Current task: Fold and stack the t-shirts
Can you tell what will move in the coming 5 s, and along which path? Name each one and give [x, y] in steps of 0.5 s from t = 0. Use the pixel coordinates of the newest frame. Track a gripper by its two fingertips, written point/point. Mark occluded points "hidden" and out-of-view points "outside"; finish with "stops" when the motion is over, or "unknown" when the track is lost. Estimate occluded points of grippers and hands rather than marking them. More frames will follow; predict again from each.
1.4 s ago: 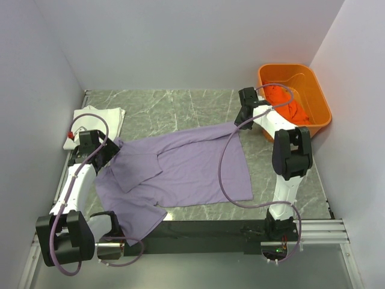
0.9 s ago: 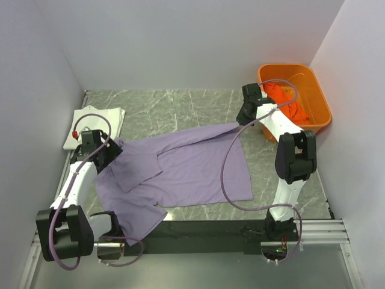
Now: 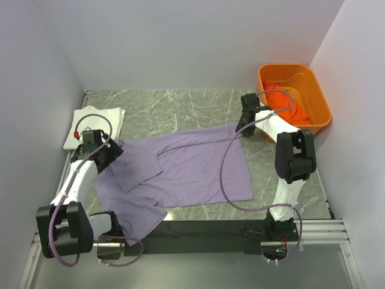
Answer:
robot's left gripper: [106, 165]/[120, 153] [132, 152]/[147, 147] [150, 156]/[160, 156] [154, 159]/[154, 159] [154, 159]/[154, 159] [154, 159]/[154, 159] [153, 157]/[153, 157] [152, 157]/[152, 157] [150, 159]/[150, 159] [152, 161]/[152, 161] [142, 158]/[155, 157]
robot's right gripper: [239, 134]/[242, 136] [234, 120]/[239, 122] [234, 126]/[239, 128] [235, 128]/[241, 130] [236, 133]/[241, 135] [236, 135]/[241, 137] [238, 136]/[240, 136] [239, 135]/[239, 135] [242, 134]/[242, 134] [243, 142]/[243, 142] [235, 134]/[240, 136]

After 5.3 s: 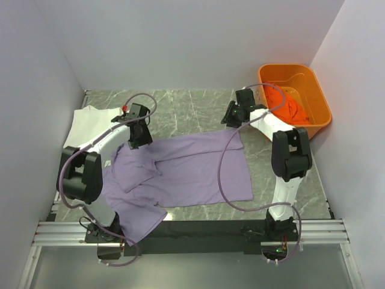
purple t-shirt: [170, 177] [170, 177] [171, 175] [171, 175] [172, 174] [177, 173] [185, 169] stops
robot's left gripper: [139, 148]/[148, 144] [130, 157]/[138, 153] [132, 153]/[141, 148] [127, 140]/[142, 132] [115, 143]/[131, 134] [111, 143]/[127, 134] [118, 143]/[131, 135] [126, 142]/[131, 139] [126, 141]/[126, 141] [119, 142]/[123, 140] [126, 130]/[134, 125]
robot's right gripper: [221, 123]/[226, 125] [221, 133]/[226, 135] [222, 127]/[227, 129] [207, 126]/[211, 127] [197, 135]/[202, 137] [217, 131]/[222, 133] [226, 130]/[230, 133] [221, 126]/[226, 129] [223, 130]/[227, 132] [223, 130]/[228, 132] [223, 125]/[228, 127]

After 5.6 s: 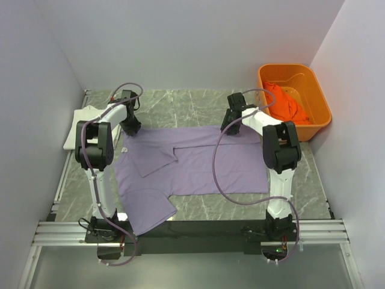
purple t-shirt: [183, 168] [181, 159] [180, 157] [180, 157] [181, 157] [182, 157] [181, 157] [181, 157] [180, 158] [180, 152] [181, 146]
robot's left gripper: [132, 135]/[136, 133] [131, 127]/[136, 124] [126, 123]/[138, 114] [113, 166]/[127, 154] [114, 183]/[123, 174] [120, 180]/[122, 178] [122, 179]/[122, 179] [121, 179]/[121, 179] [115, 175]/[115, 175] [117, 160]/[117, 160] [122, 149]/[122, 149]
robot's right gripper: [222, 132]/[227, 134] [218, 121]/[223, 123] [222, 114]/[227, 117] [233, 129]/[241, 132] [242, 165]/[250, 167] [250, 171]/[257, 175] [256, 180]/[264, 184] [259, 181]/[259, 181] [260, 174]/[260, 174] [258, 153]/[258, 153] [260, 144]/[260, 144]

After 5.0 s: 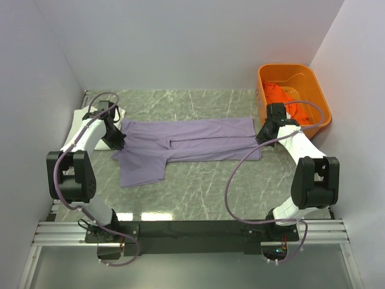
purple t-shirt: [181, 146] [182, 145] [182, 144] [182, 144] [182, 144] [182, 144] [183, 143] [186, 140] stops
robot's left gripper: [122, 149]/[122, 149] [123, 145]/[123, 145] [115, 148]/[128, 135] [116, 182]/[129, 170] [120, 184]/[130, 174] [128, 178]/[134, 173] [132, 176]/[132, 176] [134, 132]/[134, 132] [142, 115]/[142, 115] [145, 120]/[145, 120] [146, 122]/[146, 122]
robot's right gripper: [260, 143]/[260, 143] [260, 141]/[260, 141] [241, 135]/[249, 138] [185, 159]/[192, 159] [165, 170]/[172, 170] [160, 172]/[167, 172] [164, 174]/[164, 174] [164, 142]/[164, 142] [168, 128]/[168, 128] [174, 136]/[174, 136] [175, 133]/[175, 133]

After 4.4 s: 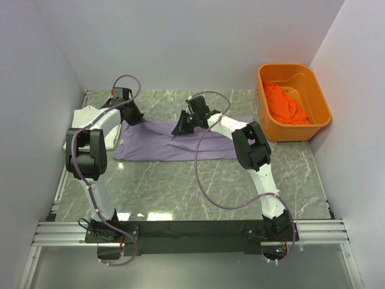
robot's left gripper: [145, 120]/[145, 120] [147, 122]/[147, 122] [145, 134]/[145, 134] [134, 135]/[146, 125] [133, 144]/[134, 143] [127, 151]/[128, 150] [127, 152]/[128, 151] [126, 150]/[128, 148] [125, 153]/[127, 151] [126, 148]/[135, 140] [141, 148]/[152, 140]
robot's right gripper: [173, 134]/[173, 134] [175, 134]/[175, 134] [175, 133]/[178, 133] [187, 128]/[193, 129] [185, 155]/[188, 155] [191, 146]/[194, 147] [215, 129]/[218, 130] [225, 145]/[231, 146] [238, 156]/[243, 157] [228, 147]/[234, 148] [217, 151]/[223, 151]

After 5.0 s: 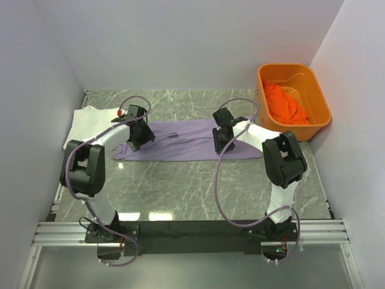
purple t-shirt: [188, 140] [190, 145] [192, 150] [190, 154] [189, 155] [189, 155] [189, 155] [188, 153] [183, 148] stops
robot's left gripper: [141, 148]/[152, 141] [142, 146]/[152, 140] [146, 130]/[157, 125] [155, 116]/[167, 112] [148, 112]/[160, 106] [154, 123]/[163, 119] [166, 125]/[172, 122] [169, 120]/[175, 118] [166, 114]/[173, 111] [157, 102]/[173, 93] [158, 163]/[176, 159]
robot's right gripper: [217, 152]/[223, 152] [216, 159]/[222, 158] [202, 181]/[206, 179] [180, 192]/[184, 190] [193, 183]/[197, 180] [200, 190]/[204, 188] [200, 191]/[204, 188] [198, 193]/[202, 191] [187, 190]/[191, 187] [190, 168]/[198, 165] [220, 169]/[229, 169]

